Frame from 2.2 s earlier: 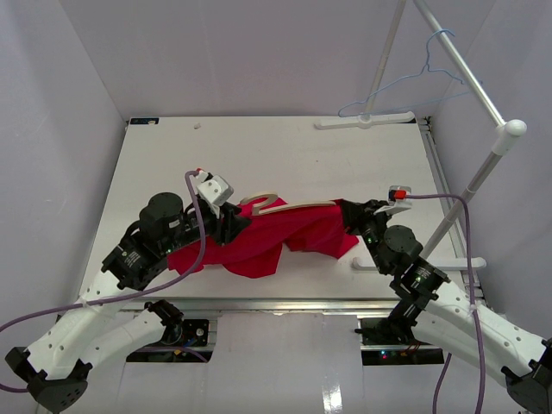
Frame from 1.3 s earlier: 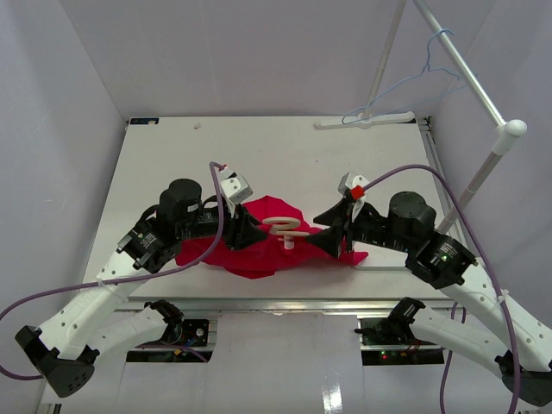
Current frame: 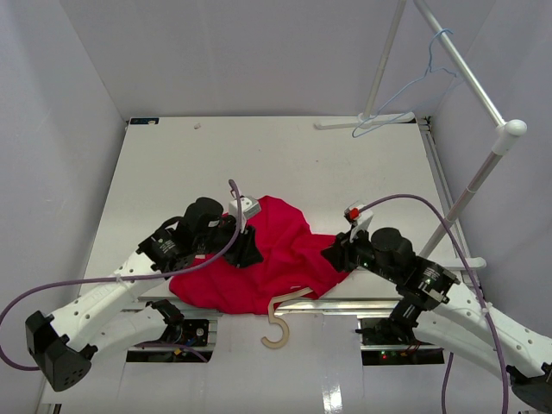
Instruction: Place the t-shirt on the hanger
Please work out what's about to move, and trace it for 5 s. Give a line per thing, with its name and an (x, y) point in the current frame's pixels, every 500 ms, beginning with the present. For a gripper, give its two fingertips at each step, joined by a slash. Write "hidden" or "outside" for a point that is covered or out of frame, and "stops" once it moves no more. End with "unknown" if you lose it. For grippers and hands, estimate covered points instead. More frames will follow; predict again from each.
red t-shirt: (261, 261) (261, 261) (261, 261) (261, 261) (261, 261) (267, 255) (278, 248) (286, 244) (279, 254) (272, 263) (271, 266)
beige wooden hanger: (272, 303) (272, 303) (272, 303) (272, 302) (271, 301) (270, 295) (273, 264) (276, 235) (274, 248) (272, 260) (272, 262)
robot's left gripper: (256, 252)/(263, 258) (235, 226)/(249, 232) (230, 221)/(245, 227) (226, 218)/(242, 224) (225, 216)/(241, 223) (224, 215)/(241, 222) (216, 202)/(233, 211) (214, 196)/(231, 212) (239, 204)/(251, 228) (271, 221)/(273, 245) (278, 250)/(278, 250)
robot's right gripper: (320, 252)/(328, 247) (297, 302)/(307, 289) (288, 308)/(294, 291) (287, 304)/(292, 288) (285, 298)/(289, 284) (287, 295)/(288, 291) (282, 260)/(283, 258) (291, 243)/(292, 242) (294, 255)/(295, 254) (290, 268)/(291, 267) (288, 271)/(288, 270)

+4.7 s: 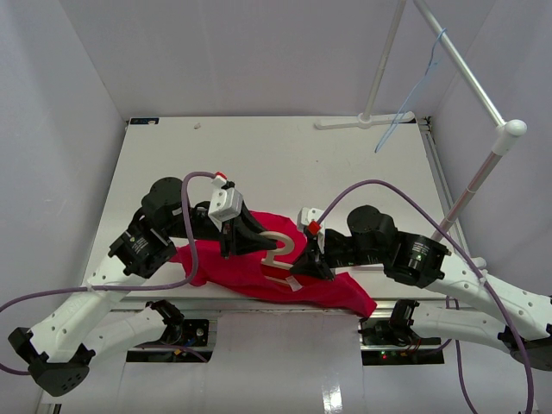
red t-shirt: (272, 266) (270, 266) (270, 266) (271, 264) (276, 262) (287, 257) (299, 251) (301, 250) (299, 248) (295, 246) (291, 244)
beige wooden hanger: (272, 263) (272, 261) (274, 259) (275, 255) (281, 253) (295, 240) (310, 227) (315, 227) (315, 226) (312, 225) (306, 219)
robot's left gripper: (278, 241)/(277, 245) (278, 246)/(278, 246) (279, 234)/(279, 234) (278, 234)/(278, 234) (260, 190)/(268, 207) (224, 198)/(239, 212) (218, 215)/(234, 224) (226, 221)/(226, 221) (215, 209)/(215, 209) (197, 181)/(197, 181) (179, 171)/(179, 171)
robot's right gripper: (289, 270)/(289, 269) (287, 269)/(288, 262) (282, 258)/(285, 239) (260, 243)/(262, 231) (268, 239)/(268, 238) (291, 212)/(291, 211) (298, 209)/(299, 208) (307, 213)/(307, 212) (309, 209)/(310, 208) (300, 220)/(301, 219) (297, 200)/(297, 198)

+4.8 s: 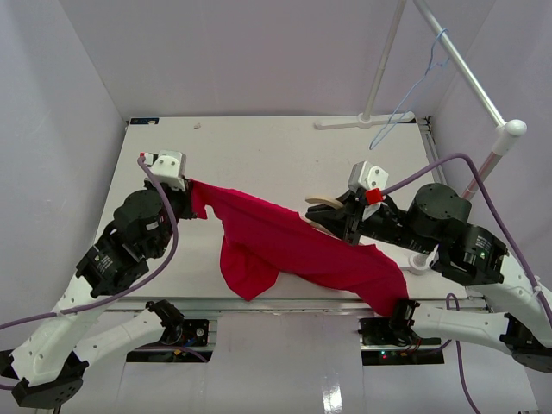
red t-shirt: (293, 246) (288, 240) (291, 242) (293, 245) (285, 251) (280, 255) (276, 258) (274, 256) (268, 254) (267, 255) (273, 254)
beige wooden hanger: (310, 224) (299, 211) (302, 212) (300, 215) (280, 221) (277, 229) (274, 236) (272, 237) (269, 237) (269, 235) (273, 227)
robot's left gripper: (191, 180)/(191, 180) (169, 168)/(169, 168) (163, 168)/(163, 168) (182, 162)/(209, 174) (227, 185)/(241, 214) (250, 209)/(255, 239) (265, 231)/(266, 244) (261, 240)/(261, 240) (255, 238)/(256, 239) (253, 245)/(253, 245) (253, 243)/(253, 244)
robot's right gripper: (305, 212)/(306, 211) (292, 199)/(293, 197) (307, 204)/(308, 203) (296, 201)/(296, 200) (275, 209)/(275, 208) (269, 225)/(269, 224) (265, 227)/(265, 226) (261, 228)/(261, 224) (285, 242)/(288, 215) (288, 256)/(290, 231) (293, 250)/(293, 247)

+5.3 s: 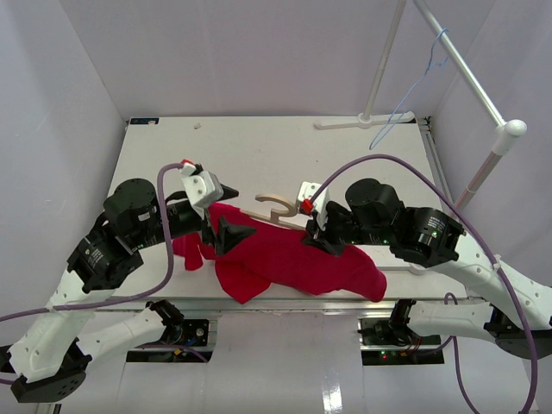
red t-shirt: (277, 254) (283, 222) (288, 190) (309, 170) (337, 153) (357, 132) (379, 116) (387, 114) (380, 114) (366, 123) (331, 150)
beige wooden hanger: (275, 222) (296, 185) (316, 148) (338, 127) (361, 110) (379, 82) (401, 65) (414, 65) (409, 64) (380, 75) (336, 106)
blue wire hanger: (417, 87) (417, 87) (417, 87) (417, 87) (417, 87) (418, 87) (423, 86) (433, 85) (434, 86) (431, 88) (415, 87)
white clothes rack: (436, 134) (436, 134) (436, 134) (436, 134) (436, 134) (436, 134) (437, 134) (448, 133) (450, 132) (441, 134) (433, 133)
robot's left gripper: (239, 193)/(256, 226) (212, 182)/(242, 194) (187, 184)/(220, 182) (189, 196)/(220, 193) (197, 199)/(227, 202) (204, 204)/(232, 210) (212, 208)/(240, 216) (216, 213)/(242, 223) (221, 219)/(245, 230) (224, 220)/(246, 235) (208, 204)/(236, 212)
robot's right gripper: (301, 241)/(302, 238) (301, 203)/(304, 201) (312, 161)/(315, 161) (326, 139)/(328, 141) (343, 123)/(346, 125) (362, 96)/(364, 98) (379, 79)/(381, 81) (389, 77)/(390, 79) (385, 70)/(387, 72) (355, 88)/(356, 89) (310, 122)/(312, 123)

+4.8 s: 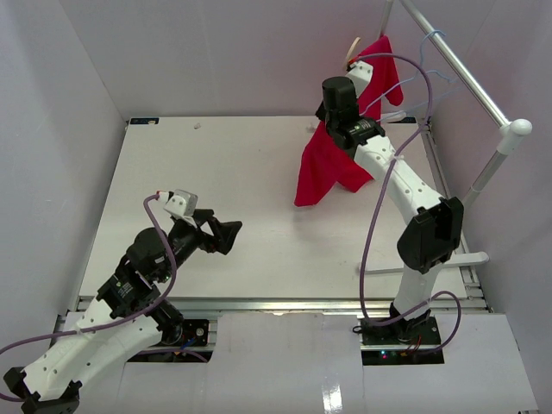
red t-shirt: (348, 134) (298, 181) (303, 212) (321, 228) (348, 207) (372, 187) (386, 180) (398, 174) (402, 176) (408, 181) (409, 182)
beige wooden hanger: (355, 85) (298, 148) (308, 191) (347, 212) (390, 179) (422, 144) (433, 127) (447, 124) (448, 130) (455, 132) (455, 132)
blue wire hanger: (416, 87) (414, 88) (404, 88) (414, 87) (414, 85) (411, 85) stops
robot's left gripper: (214, 210)/(240, 221) (198, 207)/(227, 210) (195, 207)/(226, 207) (200, 208)/(230, 207) (202, 208)/(232, 208) (205, 211)/(234, 211) (208, 217)/(237, 219) (213, 218)/(241, 220) (216, 219)/(244, 221) (217, 217)/(244, 219) (238, 216)/(263, 222)
robot's right gripper: (326, 104)/(328, 105) (291, 164)/(293, 164) (299, 209)/(301, 210) (337, 249)/(340, 250) (380, 193)/(383, 195) (400, 163)/(403, 165) (401, 141)/(404, 143) (415, 135)/(417, 137) (416, 141)/(417, 144) (408, 122)/(430, 152) (394, 133)/(422, 154)

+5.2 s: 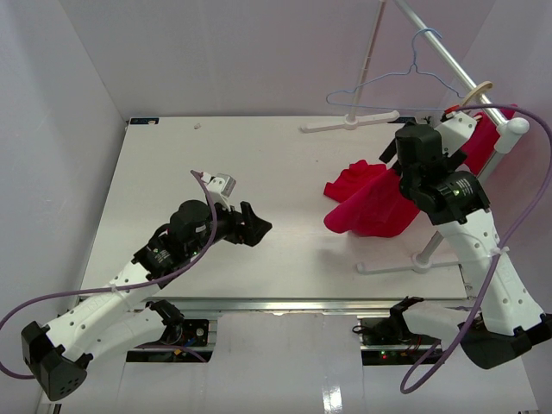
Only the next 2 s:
red t-shirt: (409, 182) (412, 186) (411, 180) (428, 173) (412, 176)
robot's left gripper: (247, 216)/(270, 224) (253, 218)/(274, 229) (257, 213)/(277, 225) (252, 217)/(273, 229) (244, 220)/(263, 234)
robot's right gripper: (397, 149)/(427, 168) (418, 139)/(450, 161) (371, 136)/(408, 142) (293, 179)/(327, 170) (302, 217)/(332, 208)

